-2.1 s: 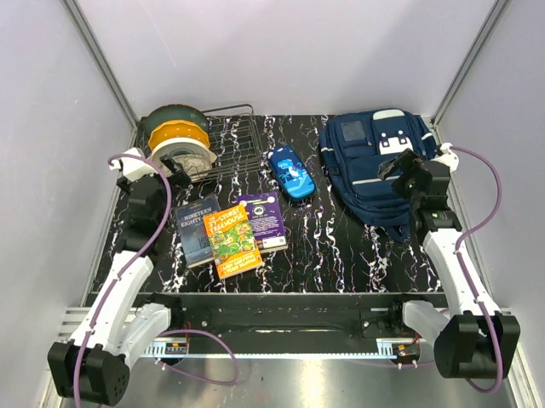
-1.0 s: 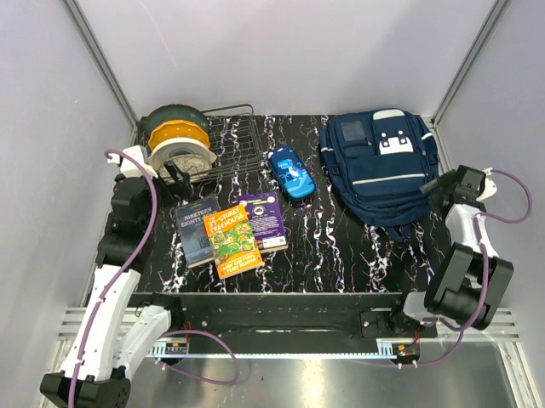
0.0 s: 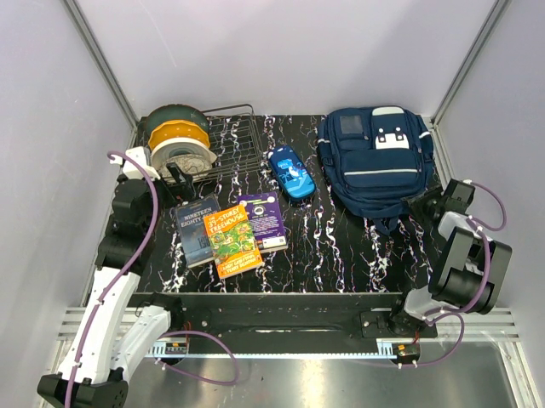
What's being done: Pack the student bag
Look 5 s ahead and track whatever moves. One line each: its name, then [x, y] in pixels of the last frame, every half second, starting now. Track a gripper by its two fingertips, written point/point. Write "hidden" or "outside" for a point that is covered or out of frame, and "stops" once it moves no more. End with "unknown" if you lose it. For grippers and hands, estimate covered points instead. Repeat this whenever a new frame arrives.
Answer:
navy blue backpack: [376, 163] [370, 166] [360, 171] [359, 172] [358, 175] [358, 178] [358, 178] [362, 178] [367, 174] [357, 169] [352, 170]
robot's left gripper: [159, 183]/[189, 176] [159, 184]/[189, 176] [195, 187]/[221, 182] [277, 216]/[300, 217] [312, 200]/[334, 197] [315, 204]/[336, 198] [312, 212]/[333, 205] [322, 207]/[343, 200] [329, 191]/[330, 191] [307, 167]/[308, 167] [305, 168]/[306, 168]
robot's right gripper: [403, 200]/[407, 207] [394, 197]/[394, 199] [380, 213]/[380, 214] [382, 201]/[383, 202] [381, 206]/[381, 207] [378, 210]/[378, 211] [378, 210]/[378, 211] [377, 212]/[377, 213] [365, 213]/[371, 229] [372, 203]/[382, 225] [386, 195]/[393, 219]

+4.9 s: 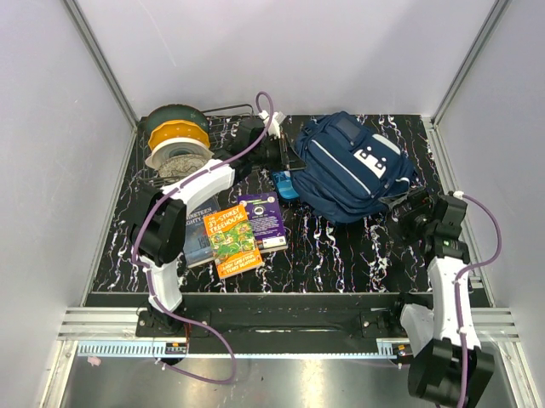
navy blue backpack: [352, 167] [352, 177] [349, 178] [349, 179] [353, 177] [360, 180] [367, 185] [371, 188] stops
robot's left gripper: [305, 166]/[306, 166] [303, 171]/[304, 171] [304, 169]/[304, 169] [303, 169]/[304, 169] [292, 159]/[307, 161] [265, 146]/[286, 148] [341, 215]/[360, 231] [354, 237]/[373, 251] [313, 223]/[339, 228] [282, 230]/[308, 226] [296, 221]/[319, 212]
robot's right gripper: [382, 200]/[391, 223] [396, 200]/[402, 224] [394, 191]/[397, 213] [392, 201]/[392, 202] [402, 194]/[402, 194] [416, 197]/[416, 197] [422, 190]/[422, 190] [418, 198]/[418, 198] stops

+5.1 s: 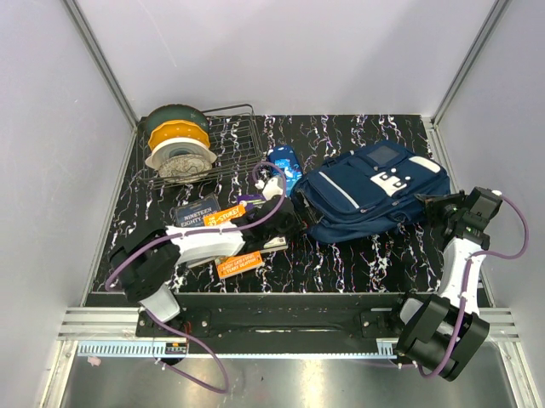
navy blue backpack: [370, 190] [371, 188] [369, 181] [367, 176] [368, 174] [369, 171] [373, 173] [375, 177] [376, 178] [376, 179] [373, 186]
robot's left gripper: [299, 223]/[321, 214] [314, 203]/[315, 203] [313, 166]/[314, 166] [317, 157]/[318, 156] [317, 158]/[318, 157] [317, 153]/[319, 153] [312, 152]/[329, 147] [282, 156]/[307, 157] [341, 220]/[363, 233] [360, 222]/[376, 240] [369, 222]/[385, 238]
robot's right gripper: [416, 197]/[416, 197] [411, 189]/[413, 203] [397, 195]/[400, 217] [388, 203]/[388, 228] [392, 200]/[389, 224] [388, 192]/[386, 206] [396, 194]/[396, 194] [400, 195]/[400, 195] [402, 192]/[402, 193] [402, 186]/[402, 186] [397, 196]/[397, 197]

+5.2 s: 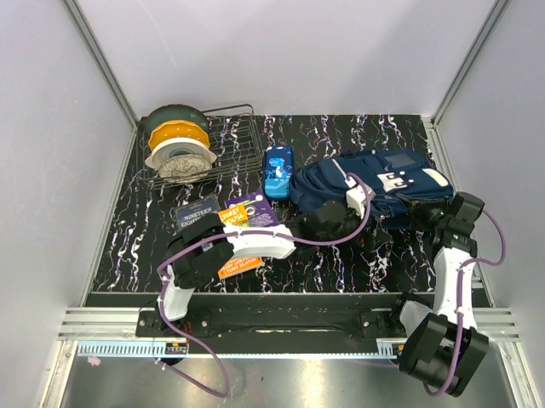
navy blue backpack: [371, 188] [372, 188] [373, 189] [371, 186] [371, 177] stops
robot's left gripper: [371, 220]/[390, 235] [375, 212]/[392, 221] [376, 210]/[380, 212] [370, 215]/[370, 215] [342, 213]/[342, 213] [341, 227]/[349, 237] [339, 234]/[349, 244] [341, 224]/[351, 233] [351, 223]/[351, 223] [346, 225]/[346, 225] [324, 217]/[336, 227]
robot's right gripper: [397, 198]/[397, 198] [398, 196]/[398, 197] [397, 196]/[397, 196] [397, 199]/[397, 199] [401, 184]/[401, 189] [407, 175]/[410, 197] [406, 178]/[409, 199] [405, 179]/[409, 199] [404, 179]/[408, 200] [406, 186]/[408, 199] [411, 192]/[411, 192]

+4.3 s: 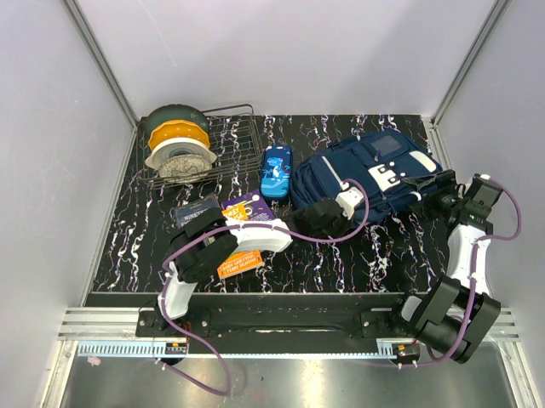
navy blue backpack: [367, 178] [367, 175] [368, 173] [371, 173] [373, 172] [375, 171] stops
robot's left gripper: [350, 224]/[350, 224] [329, 225]/[329, 225] [333, 211]/[347, 222] [333, 204]/[348, 213] [341, 207]/[341, 207] [340, 204]/[352, 211] [347, 204]/[349, 205] [347, 204]/[355, 208] [346, 200]/[359, 206] [348, 202]/[354, 204] [352, 206]/[357, 208]
robot's right gripper: [404, 180]/[407, 201] [411, 192]/[411, 192] stops

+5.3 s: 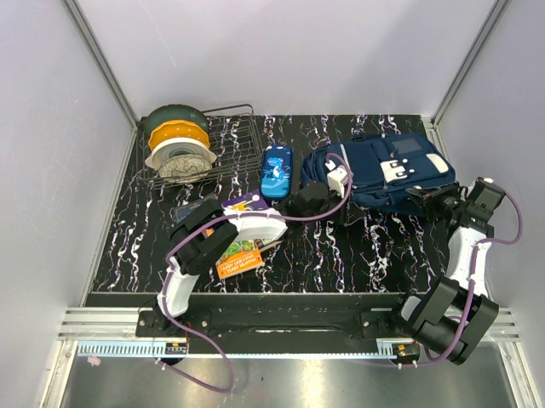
robot's left gripper: [360, 211]/[364, 213] [355, 210]/[367, 218] [351, 207]/[366, 214] [355, 205]/[369, 210] [359, 205]/[363, 206] [358, 205]/[361, 206] [333, 202]/[335, 203] [321, 204]/[324, 206] [324, 209]/[327, 210] [332, 215]/[332, 215] [325, 211]/[336, 221]
robot's right gripper: [407, 190]/[407, 191] [407, 190]/[407, 191] [407, 189]/[407, 190] [407, 189]/[407, 190] [406, 189]/[406, 190] [405, 190]/[406, 191] [405, 193]/[405, 193] [405, 179]/[408, 203] [383, 195]/[382, 218] [361, 200]/[361, 222] [360, 206]/[360, 229]

